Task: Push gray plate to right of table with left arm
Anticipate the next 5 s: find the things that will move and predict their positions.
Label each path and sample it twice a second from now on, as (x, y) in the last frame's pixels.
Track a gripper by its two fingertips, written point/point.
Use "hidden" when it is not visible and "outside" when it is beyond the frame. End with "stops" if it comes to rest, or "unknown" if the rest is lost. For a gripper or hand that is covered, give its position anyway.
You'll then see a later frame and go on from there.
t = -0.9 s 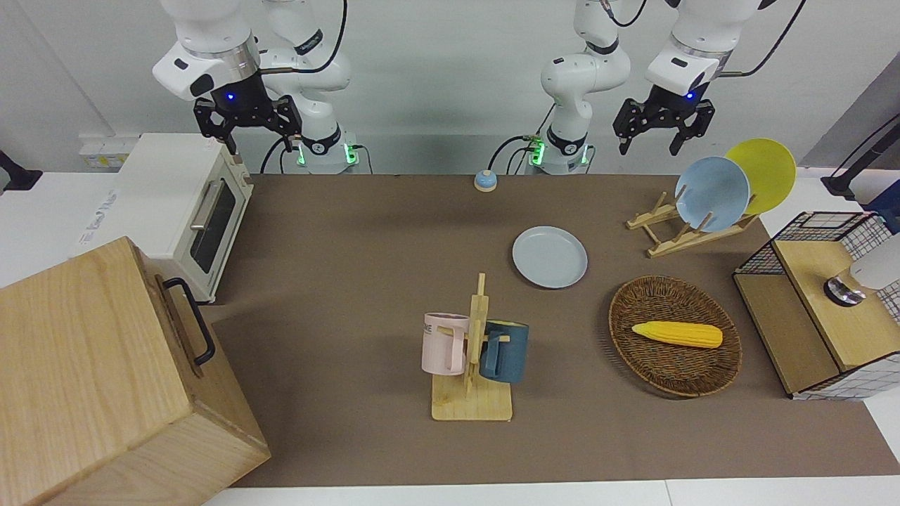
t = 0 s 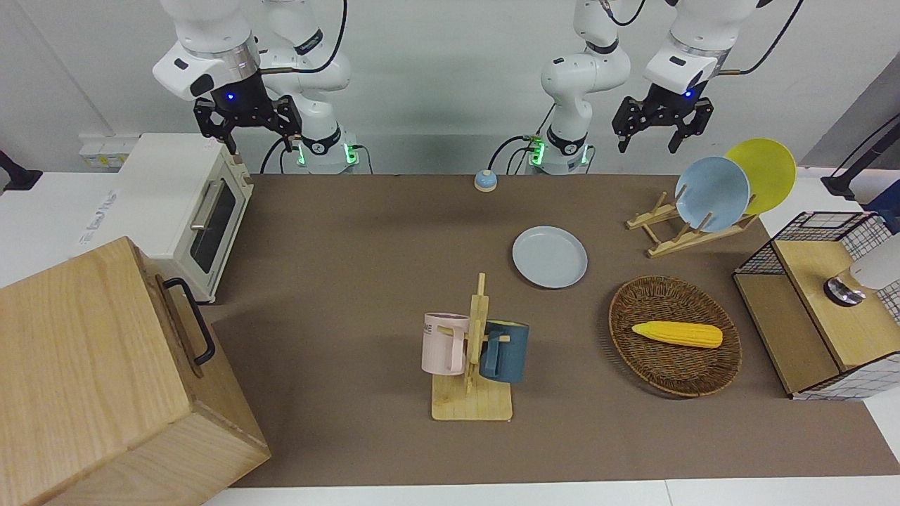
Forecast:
gray plate: (550, 257) (550, 257) (550, 257) (550, 257) (550, 257) (550, 257) (550, 257) (550, 257) (542, 256) (532, 254) (498, 251)
robot's left gripper: (624, 149)/(670, 148) (626, 153)/(671, 153) (623, 156)/(666, 157) (617, 185)/(657, 184) (608, 213)/(645, 212) (594, 230)/(628, 229) (581, 243)/(613, 243) (578, 244)/(598, 244) (580, 247)/(588, 248) (573, 247)/(573, 247) (539, 244)/(540, 244)

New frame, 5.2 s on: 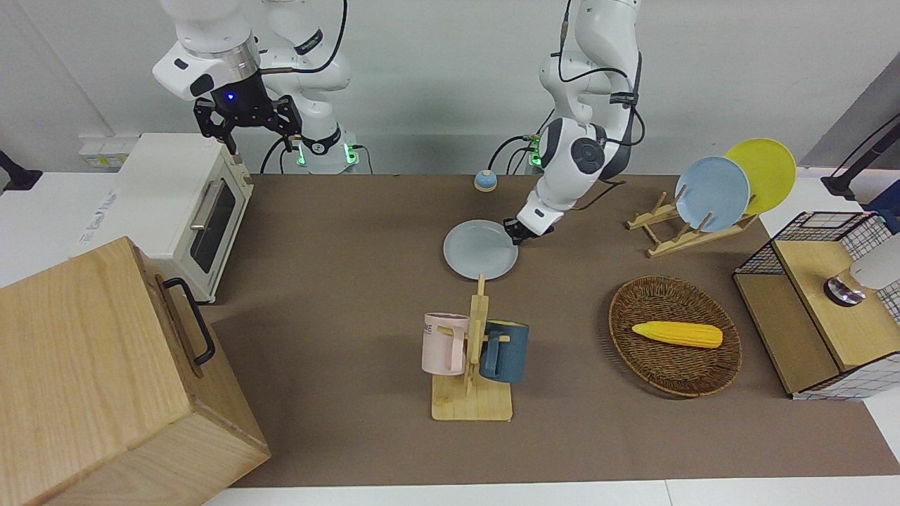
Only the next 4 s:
gray plate: (480, 250) (448, 249) (417, 247) (395, 245) (380, 245) stops
robot's left gripper: (519, 242)/(520, 242) (485, 242)/(485, 242) (452, 238)/(452, 238) (420, 234)/(420, 234) (406, 235)/(422, 234) (409, 236)/(442, 237) (457, 236)/(493, 239) (518, 233)/(556, 236) (570, 217)/(611, 219)

